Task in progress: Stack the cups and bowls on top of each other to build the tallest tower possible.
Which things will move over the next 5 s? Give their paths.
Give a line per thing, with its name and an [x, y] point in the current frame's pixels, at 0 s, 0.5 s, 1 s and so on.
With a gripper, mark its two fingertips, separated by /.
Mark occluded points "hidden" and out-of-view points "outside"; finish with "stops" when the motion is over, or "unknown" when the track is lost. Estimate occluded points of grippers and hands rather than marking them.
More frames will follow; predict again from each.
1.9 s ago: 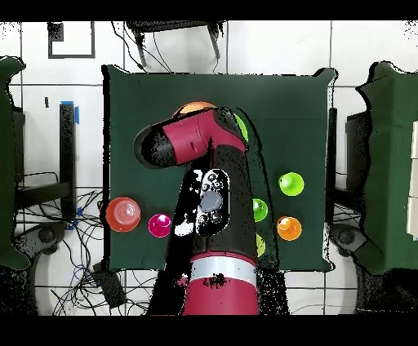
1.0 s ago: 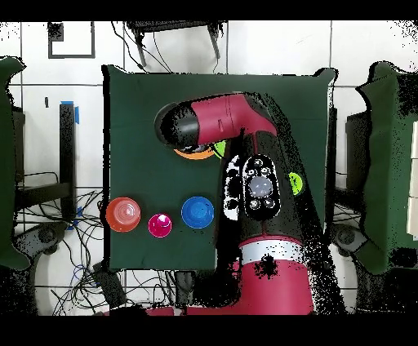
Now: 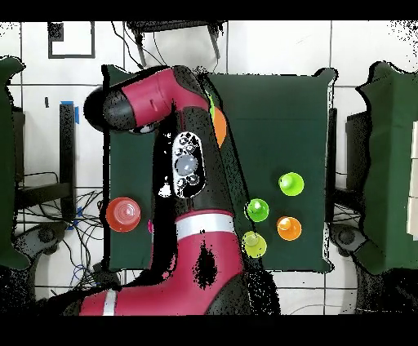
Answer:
green bowl: [187, 107] [184, 107] [194, 112] [199, 116] [198, 117] [197, 117] [194, 116] [192, 114] [193, 114] [190, 111] [185, 105]
gripper: [166, 99]/[166, 99] [159, 100]/[159, 100] [175, 109]/[175, 109] [180, 112]/[180, 112] [179, 117]/[179, 117] [178, 120]/[178, 120] [175, 118]/[175, 118] [172, 116]/[172, 116] [165, 115]/[176, 115] [162, 117]/[173, 118] [161, 118]/[173, 119]

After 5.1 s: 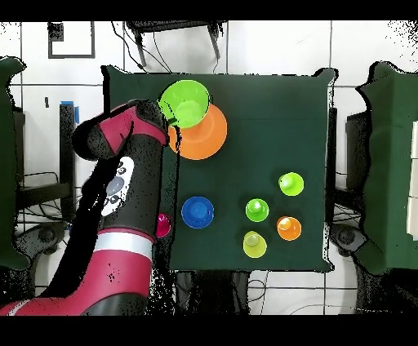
green bowl: [184, 104] [176, 95] [172, 85] stops
gripper: [161, 118]/[172, 119] [157, 112]/[169, 113] [162, 110]/[174, 111] [165, 113]/[177, 114] [154, 113]/[166, 115] [137, 114]/[148, 118] [141, 110]/[149, 120] [152, 98]/[158, 110] [148, 72]/[155, 84] [150, 67]/[158, 79] [163, 83]/[171, 94]

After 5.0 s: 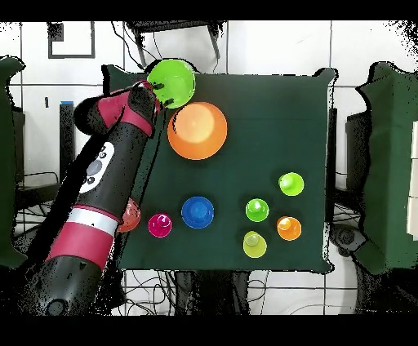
green bowl: [171, 84] [165, 92] [157, 102] [160, 100] [167, 93] stops
gripper: [164, 85]/[171, 96] [163, 103]/[170, 113] [160, 108]/[166, 119] [159, 110]/[165, 121] [157, 107]/[162, 120] [159, 94]/[165, 106] [163, 94]/[169, 106] [166, 100]/[172, 111] [165, 100]/[171, 112] [163, 101]/[169, 112] [160, 100]/[166, 111]

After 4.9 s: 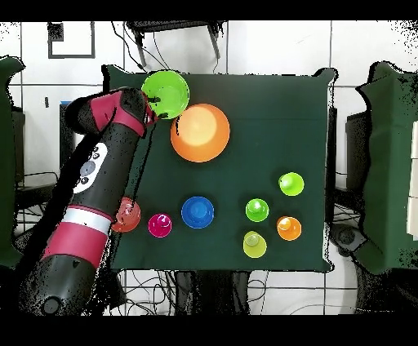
green bowl: [165, 95] [165, 95] [165, 95] [165, 95] [165, 95] [166, 95] [165, 95] [161, 96] [155, 93] [145, 92] [140, 84]
gripper: [161, 101]/[167, 112] [159, 100]/[165, 112] [160, 101]/[166, 113] [165, 107]/[170, 118] [169, 117]/[173, 129] [166, 116]/[171, 127] [164, 115]/[169, 127] [166, 119]/[166, 119] [165, 114]/[165, 114] [159, 111]/[159, 111] [151, 107]/[151, 107]

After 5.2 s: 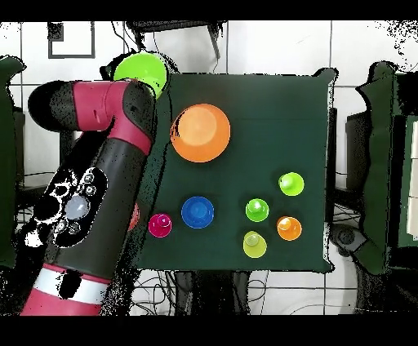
green bowl: [140, 78] [178, 69] [206, 80] [200, 101] [197, 110] [198, 109] [199, 106] [195, 114] [200, 116] [205, 115] [203, 112]
gripper: [155, 99]/[155, 99] [197, 86]/[197, 86] [227, 99]/[227, 99] [217, 118]/[217, 118] [213, 127]/[213, 127] [220, 121]/[220, 121] [219, 122]/[219, 122] [213, 128]/[213, 128] [220, 131]/[220, 131] [225, 131]/[225, 131] [220, 129]/[220, 129]

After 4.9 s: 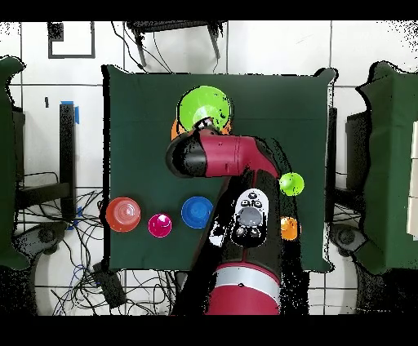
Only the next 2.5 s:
green bowl: [204, 112] [197, 115] [195, 115] [193, 113] [192, 110] [189, 106]
gripper: [221, 129]/[221, 129] [214, 132]/[214, 132] [211, 133]/[212, 135] [208, 129]/[215, 141] [208, 129]/[216, 140] [208, 124]/[216, 135]

